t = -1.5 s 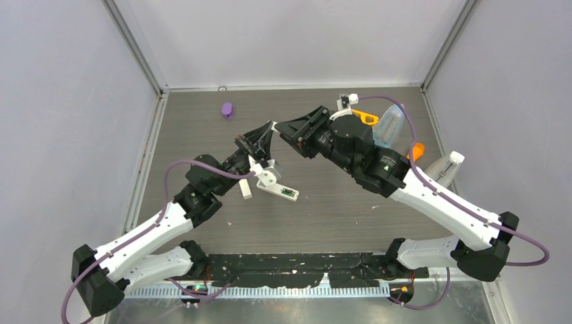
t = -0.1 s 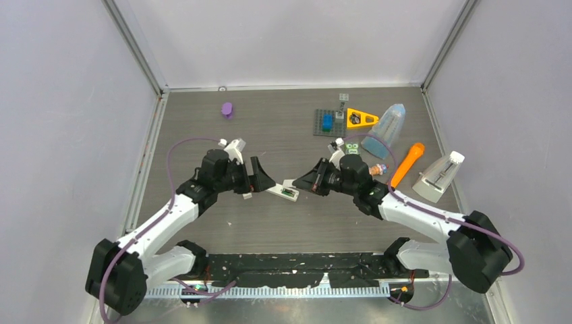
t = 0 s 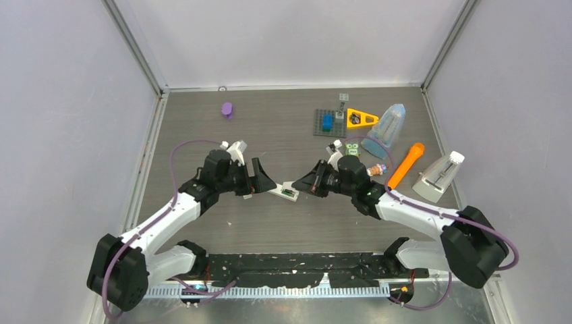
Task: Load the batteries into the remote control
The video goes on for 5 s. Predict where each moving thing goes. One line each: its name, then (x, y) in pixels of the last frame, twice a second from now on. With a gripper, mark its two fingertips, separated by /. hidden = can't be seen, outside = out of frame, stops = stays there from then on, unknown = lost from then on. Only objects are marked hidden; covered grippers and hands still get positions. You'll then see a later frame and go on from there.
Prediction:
robot's left gripper: (259, 188)/(276, 185) (266, 183)/(279, 179) (270, 183)/(281, 178) (271, 182)/(282, 176) (274, 183)/(283, 177) stops
robot's right gripper: (293, 185)/(294, 185) (291, 190)/(291, 191) (290, 188)/(290, 189) (290, 190)/(291, 190) (292, 194)/(293, 195) (295, 199)/(297, 201) stops

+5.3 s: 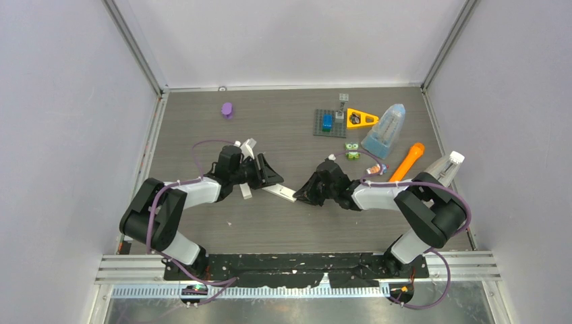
robot's left gripper: (276, 182)/(282, 179) (276, 181)/(281, 179) (274, 184)/(278, 182) (273, 185)/(278, 183) (273, 185)/(278, 183) (271, 172)/(279, 170) (261, 174)/(274, 173) (264, 175)/(273, 175) (264, 175)/(271, 175) (262, 177)/(272, 177) (258, 175)/(272, 177)

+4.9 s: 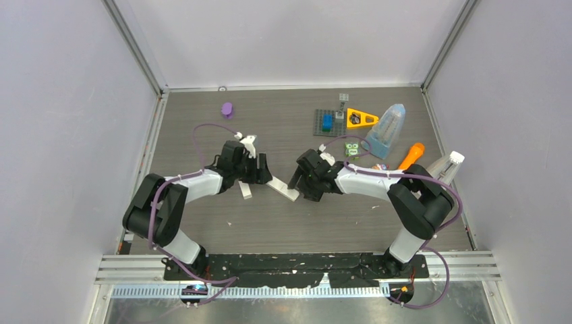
white remote control: (281, 187) (283, 188) (286, 190) (286, 190) (286, 190) (286, 190) (286, 190) (287, 191) (287, 190) (281, 187) (269, 176)
robot's left gripper: (258, 176)/(272, 177) (265, 175)/(276, 176) (266, 185)/(274, 185) (266, 185)/(274, 185) (266, 185)/(274, 185) (268, 185)/(273, 185) (267, 185)/(274, 185) (262, 161)/(277, 161) (226, 161)/(246, 158) (218, 163)/(239, 159) (210, 167)/(234, 163)
robot's right gripper: (290, 187)/(306, 196) (295, 189)/(312, 197) (297, 194)/(314, 200) (301, 194)/(309, 196) (302, 195)/(308, 196) (302, 195)/(306, 197) (300, 194)/(307, 197) (292, 182)/(312, 182) (285, 196)/(299, 182) (283, 194)/(291, 188) (263, 178)/(272, 176)

